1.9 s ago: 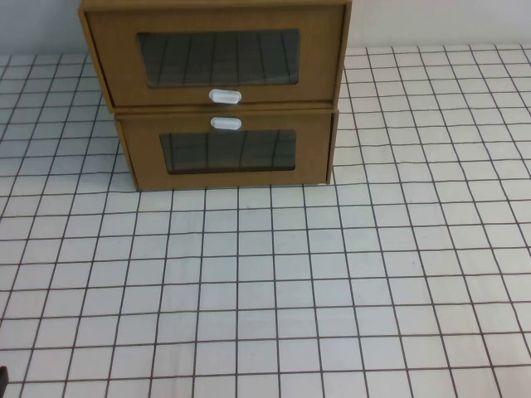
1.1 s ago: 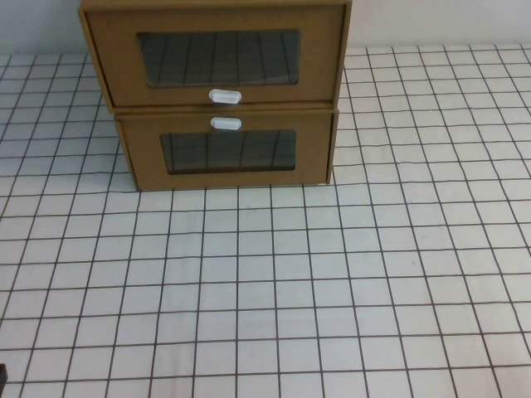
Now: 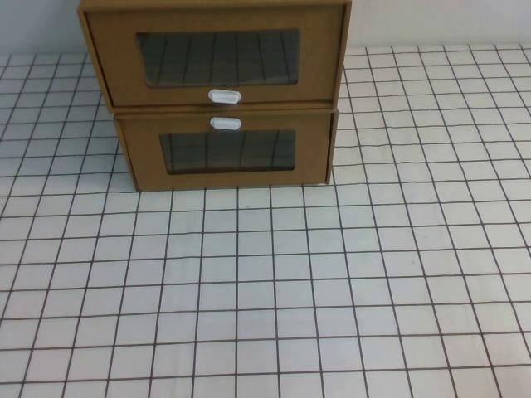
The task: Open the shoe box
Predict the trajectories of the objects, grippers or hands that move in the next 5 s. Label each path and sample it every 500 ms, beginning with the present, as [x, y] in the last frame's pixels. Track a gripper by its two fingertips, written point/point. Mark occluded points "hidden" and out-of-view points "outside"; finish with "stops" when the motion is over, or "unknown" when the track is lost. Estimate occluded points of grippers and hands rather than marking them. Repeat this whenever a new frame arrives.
brown cardboard shoe box drawer: [218, 56] [218, 56] [218, 56] [218, 56] [218, 56] [218, 56] [218, 56] [218, 57] [219, 59] [220, 62] [221, 67]
right gripper: outside outside outside outside outside outside outside outside [342, 185]/[326, 214] [266, 146]/[249, 196] [229, 114]/[219, 158]

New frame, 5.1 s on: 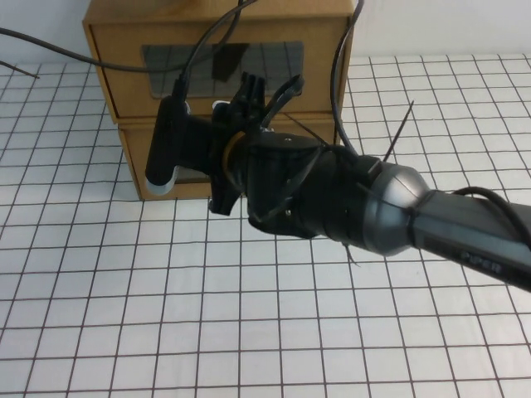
brown cardboard shoe box drawer: [222, 68] [222, 68] [222, 68] [222, 67] [221, 66] [219, 65] [220, 66] [228, 81] [235, 125] [238, 154] [239, 157]
right gripper: [224, 108]/[216, 149] [229, 95]/[220, 129] [225, 95]/[218, 128] [225, 96]/[218, 125] [228, 95]/[222, 119] [226, 96]/[222, 114] [226, 100]/[224, 113] [233, 127]/[231, 140] [243, 201]/[241, 215] [255, 258]/[252, 271] [312, 227]/[307, 241]

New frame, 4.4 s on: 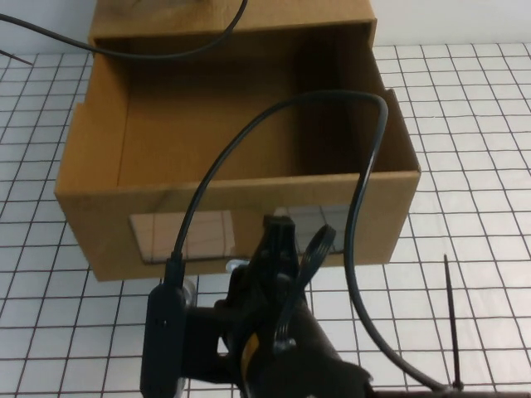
right gripper: [244, 265]/[241, 277] [300, 233]/[296, 247] [357, 201]/[350, 218] outside outside outside outside outside outside outside outside

